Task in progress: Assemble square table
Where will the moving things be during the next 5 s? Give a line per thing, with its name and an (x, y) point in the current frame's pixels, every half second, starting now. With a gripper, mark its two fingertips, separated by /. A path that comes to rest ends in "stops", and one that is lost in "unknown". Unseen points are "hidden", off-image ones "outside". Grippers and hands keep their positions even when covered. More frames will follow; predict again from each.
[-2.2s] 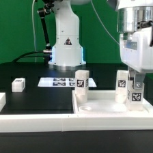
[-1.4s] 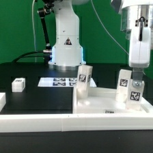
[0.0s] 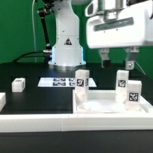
gripper: (108, 67)/(126, 68) (100, 66)/(120, 67) (79, 66)/(103, 66) (46, 64)/(73, 65) (38, 63)/(66, 64) (11, 65)/(36, 66) (8, 66)/(32, 67) outside/(21, 70) outside/(21, 71) outside/(20, 77) (3, 79)/(25, 78)

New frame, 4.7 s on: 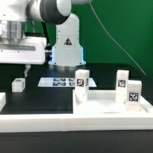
white table leg: (19, 85) (19, 85) (19, 85) (19, 85) (19, 85) (19, 85) (19, 85) (20, 83) (26, 76) (26, 77) (32, 78)
gripper: outside/(21, 78) (4, 81)/(25, 80) (5, 83)/(27, 82) (4, 84)/(25, 84) (7, 84)/(27, 84) (7, 86)/(28, 86) (11, 87)/(23, 87) (12, 86)/(22, 86) (22, 77)/(32, 77) (18, 78)/(29, 79) (27, 77)/(38, 78)

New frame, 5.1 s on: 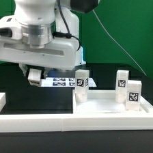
white table leg: (35, 77) (36, 81) (54, 75) (60, 75) (67, 76) (73, 76) (80, 75) (83, 76) (82, 79) (85, 82) (85, 86)
gripper: (30, 76)/(40, 77) (30, 77)/(41, 79) (47, 69)/(59, 71) (50, 68)/(62, 70) (61, 67)/(74, 69) (68, 66)/(81, 68) (79, 65)/(93, 67) (75, 64)/(89, 65) (74, 67)/(87, 68) (79, 70)/(92, 71) (79, 74)/(93, 75)

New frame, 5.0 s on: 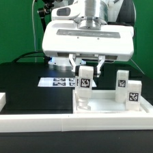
white table leg: (85, 86) (85, 88) (85, 90) (87, 93) (87, 93) (89, 93) (89, 93) (89, 93) (89, 93) (89, 93) (87, 93)
white table leg: (122, 86) (122, 86) (122, 86) (120, 85) (118, 85) stops
gripper: (79, 74)/(93, 75) (79, 77)/(92, 78) (80, 79)/(93, 80) (81, 83)/(94, 84) (82, 83)/(95, 85) (74, 83)/(102, 86) (73, 83)/(102, 86) (75, 79)/(104, 81) (73, 84)/(102, 84) (73, 82)/(102, 82) (76, 82)/(95, 83)

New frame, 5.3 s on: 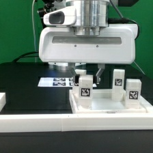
gripper: (79, 82)/(92, 83) (80, 82)/(93, 83) (83, 82)/(91, 84) (87, 82)/(90, 85) (90, 82)/(89, 85) (84, 81)/(94, 87) (78, 82)/(100, 86) (74, 83)/(102, 85) (73, 84)/(101, 84) (80, 84)/(93, 84) (81, 84)/(92, 85)

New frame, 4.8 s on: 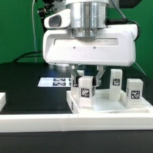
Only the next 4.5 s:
gripper: (81, 84)/(93, 85) (83, 83)/(91, 86) (87, 84)/(89, 86) (89, 84)/(88, 86) (85, 82)/(88, 88) (81, 82)/(96, 88) (75, 83)/(99, 87) (73, 84)/(102, 86) (71, 84)/(100, 85) (79, 84)/(92, 85)

